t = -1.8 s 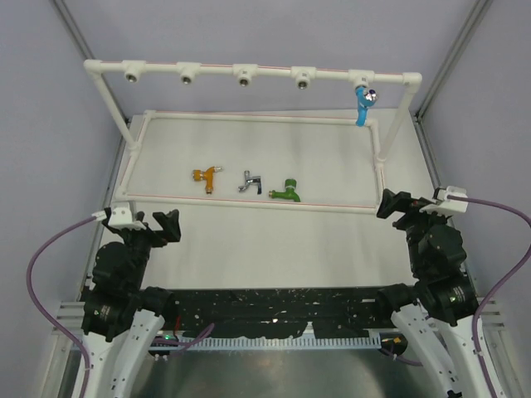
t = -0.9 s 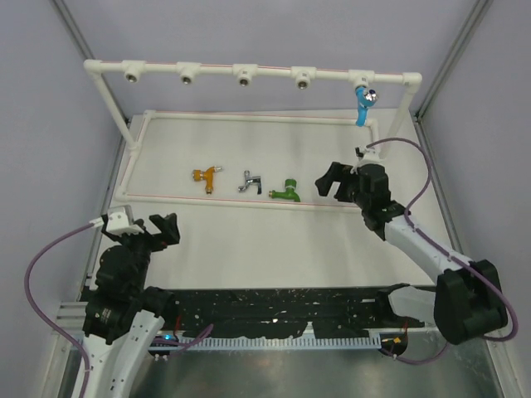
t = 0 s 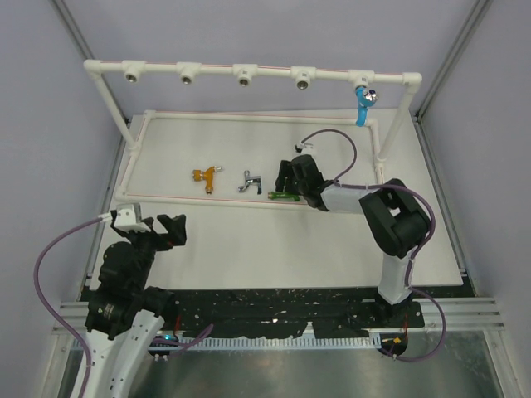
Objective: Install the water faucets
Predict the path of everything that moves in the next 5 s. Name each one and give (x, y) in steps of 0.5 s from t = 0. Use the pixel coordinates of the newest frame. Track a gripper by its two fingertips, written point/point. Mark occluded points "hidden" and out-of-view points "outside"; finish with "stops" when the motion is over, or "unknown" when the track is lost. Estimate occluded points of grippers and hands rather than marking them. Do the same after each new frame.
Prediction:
green faucet: (286, 192) (281, 195) (275, 198) (274, 206) (274, 210) (266, 218) (264, 224) (268, 225) (268, 225) (268, 220) (297, 197)
robot's left gripper: (153, 217)/(183, 214) (166, 216)/(195, 215) (210, 214)/(232, 213) (246, 212)/(264, 217) (263, 221)/(267, 222) (248, 223)/(252, 228) (251, 232)/(253, 239) (256, 231)/(256, 238) (256, 231)/(257, 239) (253, 222)/(257, 243) (201, 182)/(227, 187)
robot's right gripper: (277, 183)/(295, 184) (283, 188)/(293, 188) (279, 186)/(289, 184) (274, 209)/(282, 205) (274, 209)/(281, 204) (281, 217)/(297, 196) (283, 243)/(284, 210) (270, 243)/(267, 217) (266, 238)/(264, 220) (264, 232)/(264, 222) (294, 203)/(300, 197)

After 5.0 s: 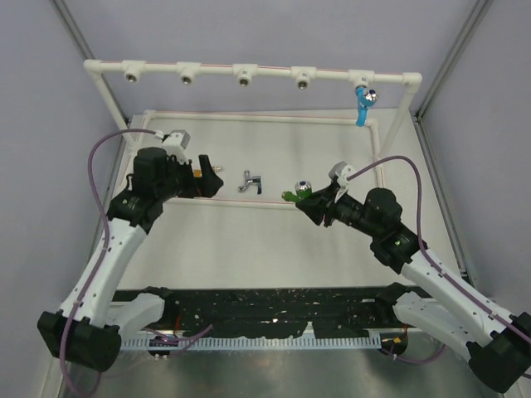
green faucet: (300, 195) (306, 198) (308, 200) (309, 200) (309, 200) (312, 199) (317, 198) (324, 200) (334, 197) stops
white pipe frame with blue faucet: (252, 133) (252, 133) (252, 133) (252, 133) (252, 133) (250, 147) (248, 164) stops
robot's left gripper: (195, 180)/(222, 181) (165, 177)/(190, 166) (157, 195)/(181, 183) (157, 191)/(180, 178) (159, 192)/(182, 180) (171, 218)/(191, 201) (188, 248)/(205, 229) (176, 241)/(197, 224) (113, 181)/(153, 181) (116, 124)/(156, 145) (141, 109)/(171, 134)
robot's right gripper: (297, 203)/(303, 197) (304, 206)/(309, 200) (304, 207)/(310, 200) (305, 207)/(311, 201) (305, 207)/(311, 201) (307, 207)/(313, 200) (312, 206)/(318, 199) (319, 206)/(325, 199) (329, 204)/(336, 197) stops

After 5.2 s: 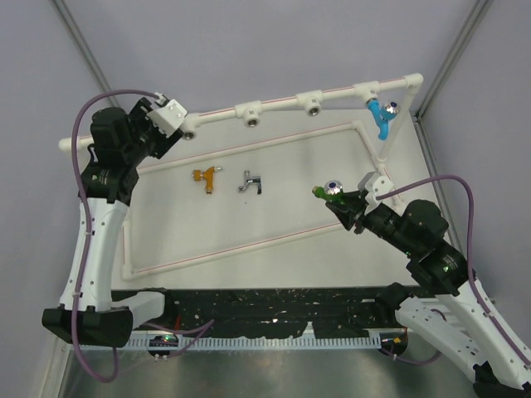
green faucet: (331, 195) (335, 189) (337, 178) (330, 157) (337, 147) (338, 139) (339, 130) (341, 122) (341, 119) (336, 126) (333, 124)
white pipe frame with blue faucet: (248, 167) (247, 175) (246, 177) (248, 175) (255, 168) stops
robot's left gripper: (150, 114)/(169, 131) (156, 136)/(163, 145) (150, 143)/(161, 153) (155, 137)/(168, 147) (175, 128)/(187, 138) (175, 129)/(188, 138) (175, 129)/(187, 139) (173, 129)/(186, 139) (173, 127)/(189, 138) (171, 125)/(194, 139) (171, 122)/(198, 139)
robot's right gripper: (327, 202)/(333, 194) (330, 197)/(337, 189) (331, 183)/(339, 175) (327, 159)/(334, 151) (346, 147)/(353, 140) (338, 141)/(344, 134) (343, 125)/(348, 119) (344, 118)/(349, 110) (340, 124)/(343, 116) stops

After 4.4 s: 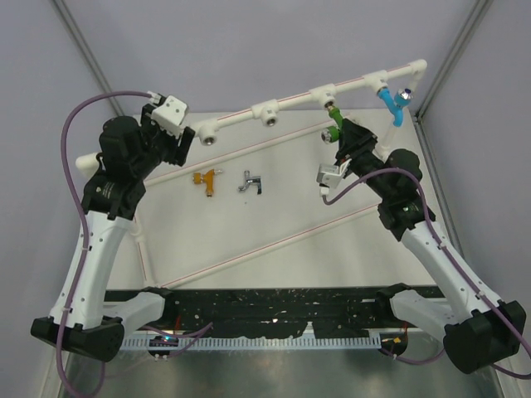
green faucet: (336, 126) (333, 124) (331, 122) (329, 119) (329, 115) (329, 111) (333, 108) (338, 108) (341, 110) stops
robot's right gripper: (341, 128)/(343, 120) (339, 125)/(342, 118) (334, 123)/(336, 116) (334, 120)/(335, 112) (331, 119)/(335, 110) (326, 116)/(334, 108) (326, 114)/(335, 109) (327, 110)/(334, 111) (331, 108)/(333, 113) (327, 108)/(333, 120) (341, 135)/(364, 138)

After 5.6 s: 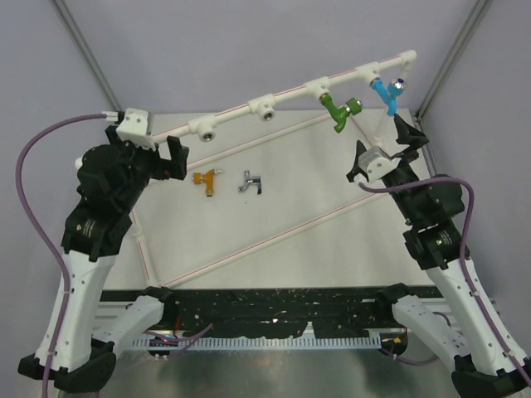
green faucet: (341, 112) (311, 185) (290, 189) (278, 191) (278, 191) (278, 192) (282, 198) (270, 201) (266, 209) (262, 210) (261, 211)
robot's left gripper: (148, 140)/(186, 147) (139, 176)/(174, 171) (156, 199)/(188, 200) (198, 233)/(222, 233) (202, 231)/(225, 231) (205, 232)/(227, 232) (216, 230)/(236, 232) (239, 223)/(257, 230) (263, 222)/(266, 223) (258, 224)/(261, 225) (253, 221)/(257, 223)
robot's right gripper: (359, 140)/(392, 114) (344, 143)/(362, 113) (311, 179)/(333, 158) (276, 197)/(294, 188) (270, 175)/(290, 174) (272, 185)/(285, 184) (274, 190)/(285, 188) (263, 197)/(271, 190) (261, 205)/(269, 197) (265, 208)/(277, 200) (261, 208)/(275, 202)

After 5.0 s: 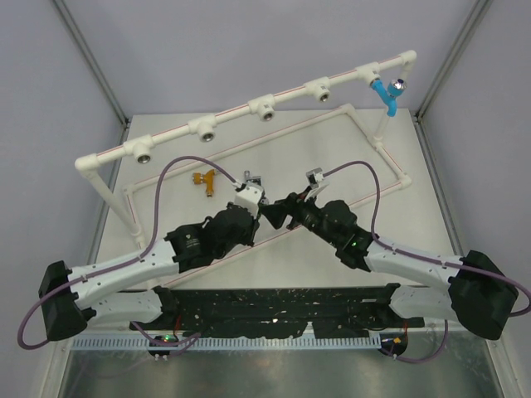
green faucet: (261, 211) (263, 213) (261, 213) (274, 211) (278, 228) (278, 232) (277, 232) (274, 226) (257, 210) (250, 205) (251, 205)
robot's left gripper: (253, 221)/(257, 223) (254, 224)/(258, 226) (244, 217)/(264, 230) (230, 213)/(250, 236) (240, 204)/(252, 241) (261, 205)/(264, 243) (271, 221)/(270, 240) (268, 226)/(268, 233) (243, 210)/(246, 217) stops
robot's right gripper: (260, 208)/(275, 202) (253, 209)/(265, 203) (257, 208)/(265, 204) (274, 207)/(275, 197) (279, 229)/(272, 217) (280, 234)/(271, 222) (278, 235)/(269, 224) (277, 232)/(268, 221) (279, 214)/(280, 188) (260, 216)/(268, 194) (250, 216)/(257, 198)

